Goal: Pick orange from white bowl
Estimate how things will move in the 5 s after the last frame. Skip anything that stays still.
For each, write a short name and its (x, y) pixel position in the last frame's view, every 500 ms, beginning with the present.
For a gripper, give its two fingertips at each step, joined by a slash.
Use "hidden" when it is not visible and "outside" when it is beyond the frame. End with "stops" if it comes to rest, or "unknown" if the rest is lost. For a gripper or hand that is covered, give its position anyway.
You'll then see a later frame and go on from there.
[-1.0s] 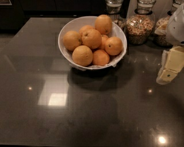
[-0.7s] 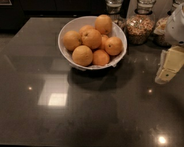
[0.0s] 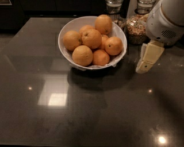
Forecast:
orange: (114, 46) (114, 46) (114, 46) (114, 46) (114, 46) (114, 46) (114, 46) (114, 46) (114, 46) (114, 42) (114, 38)
robot gripper with cream fingers: (139, 71)/(138, 21) (131, 65)/(131, 16) (126, 62)/(127, 21) (120, 59)/(122, 26) (117, 57)/(119, 29) (114, 54)/(116, 31) (111, 56)/(113, 34) (110, 57)/(112, 36) (110, 57)/(112, 37) (111, 53)/(112, 33) (111, 50)/(112, 29)

